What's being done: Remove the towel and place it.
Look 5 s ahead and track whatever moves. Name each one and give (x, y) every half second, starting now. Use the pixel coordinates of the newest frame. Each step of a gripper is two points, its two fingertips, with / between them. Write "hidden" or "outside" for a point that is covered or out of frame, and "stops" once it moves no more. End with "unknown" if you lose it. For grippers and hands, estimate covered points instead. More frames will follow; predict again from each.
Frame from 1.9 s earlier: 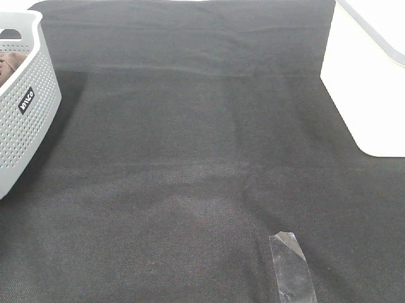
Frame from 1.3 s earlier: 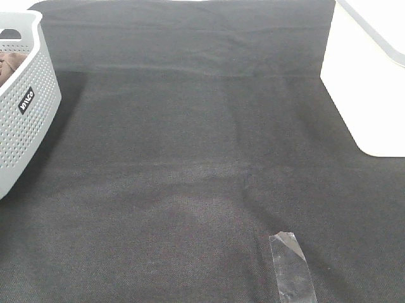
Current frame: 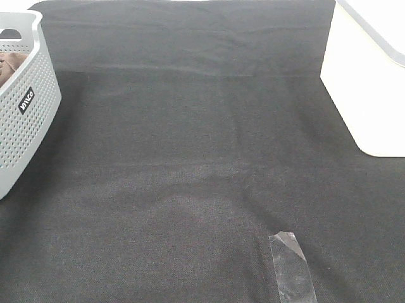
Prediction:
brown towel: (9, 67) (9, 55) (33, 41) (75, 46) (83, 55) (83, 54) (83, 55) (87, 54) (91, 53) (119, 37) (171, 53)
right gripper: outside outside outside outside (239, 83)/(266, 51) (158, 82)/(178, 53) (137, 75)/(153, 51) (143, 70)/(152, 54) (149, 66)/(152, 57) outside outside

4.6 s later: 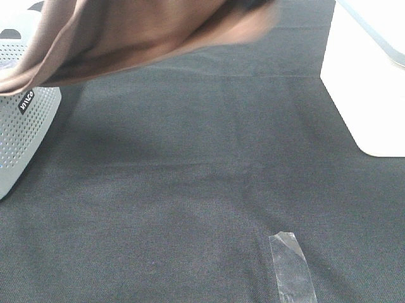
brown towel: (126, 33) (182, 58) (230, 73) (204, 63) (198, 48) (213, 42) (221, 44) (205, 50) (213, 53) stops

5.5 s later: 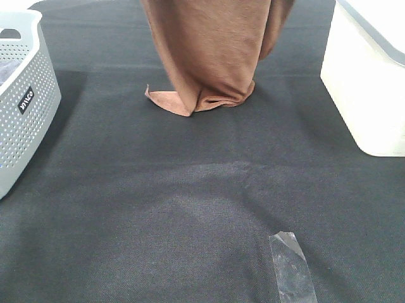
brown towel: (214, 50) (197, 49) (193, 60) (208, 112) (205, 162) (206, 201) (212, 223) (211, 223) stops
left gripper: outside outside outside (20, 116)/(27, 110) (30, 211)/(38, 202) outside outside outside outside outside outside
right gripper: outside outside outside (362, 71)/(366, 78) (371, 148)/(377, 157) outside outside outside outside outside outside

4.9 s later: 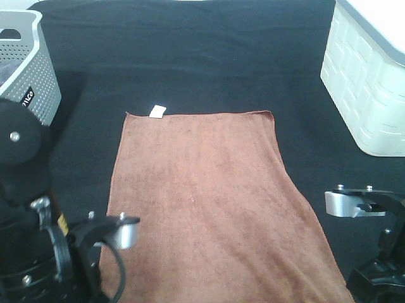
left gripper: outside outside outside (106, 260)/(161, 285) (62, 133)/(113, 141) (77, 117)/(122, 121) (103, 120)/(140, 123) (105, 127)/(144, 130) (114, 128)/(150, 130) (130, 128)/(161, 130) (135, 130)/(151, 132)
right gripper: outside outside outside (335, 191)/(390, 188) (319, 102)/(364, 106) (298, 100)/(338, 104) (277, 111)/(311, 114) (273, 119)/(306, 122) (261, 120)/(293, 121) (249, 121)/(277, 120) (258, 122)/(274, 119)

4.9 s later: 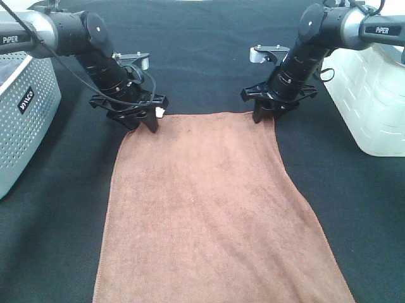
brown towel: (210, 220) (210, 220) (212, 215) (213, 203) (214, 194) (214, 193) (215, 197) (215, 199) (215, 200) stops
left gripper: (134, 129)/(154, 132) (137, 132)/(143, 132) (141, 116)/(144, 116) (146, 78)/(149, 78) (146, 55)/(149, 55) (150, 63)/(153, 63) (153, 71)/(156, 71) (154, 76)/(156, 76) (154, 82)/(156, 82) (154, 86)/(156, 86) (153, 90)/(156, 85)
right gripper: (256, 122)/(276, 119) (261, 122)/(267, 121) (258, 109)/(261, 108) (259, 77)/(262, 77) (261, 53)/(265, 53) (261, 48)/(264, 48) (260, 64)/(263, 64) (261, 72)/(265, 72) (261, 74)/(265, 74) (261, 74)/(264, 74) (259, 74)/(263, 68)

